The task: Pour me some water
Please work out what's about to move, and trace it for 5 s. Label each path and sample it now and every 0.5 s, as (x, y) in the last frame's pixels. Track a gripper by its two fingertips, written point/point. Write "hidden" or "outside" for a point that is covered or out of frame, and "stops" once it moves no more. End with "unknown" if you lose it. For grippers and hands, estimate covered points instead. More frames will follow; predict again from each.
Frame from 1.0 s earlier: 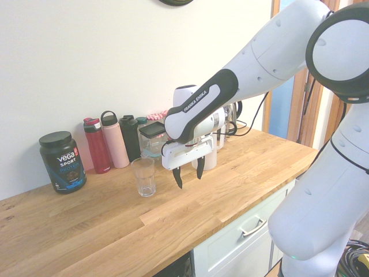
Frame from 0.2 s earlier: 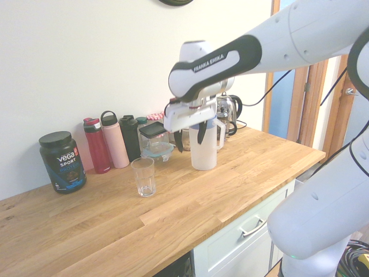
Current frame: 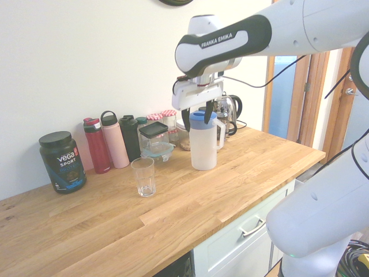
plastic pitcher with blue lid: (204, 140) (204, 140) (204, 140) (203, 139) (202, 139) (201, 139) (201, 131) (187, 127) (176, 132) (173, 140) (173, 147)
robot gripper: (189, 131)/(206, 123) (210, 121)/(227, 114) (209, 130)/(225, 124) (208, 134)/(223, 127) (209, 135)/(219, 128) (210, 134)/(213, 131) (210, 125)/(213, 123) (199, 118)/(202, 115) (189, 119)/(192, 115) (183, 124)/(186, 120) (179, 131)/(181, 126)

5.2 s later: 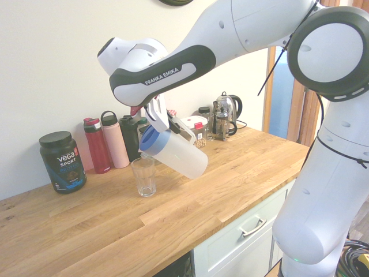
plastic pitcher with blue lid: (174, 150) (176, 150) (178, 150) (180, 150) (175, 152) (181, 142) (188, 130) (193, 132) (200, 135) (202, 141) (201, 141)
robot gripper: (178, 133)/(180, 129) (177, 133)/(180, 128) (177, 132)/(179, 128) (177, 132)/(179, 128) (173, 134)/(175, 130) (185, 126)/(188, 122) (201, 116)/(204, 113) (209, 124)/(211, 121) (214, 127)/(217, 124) (217, 133)/(220, 130) (216, 134)/(223, 128)

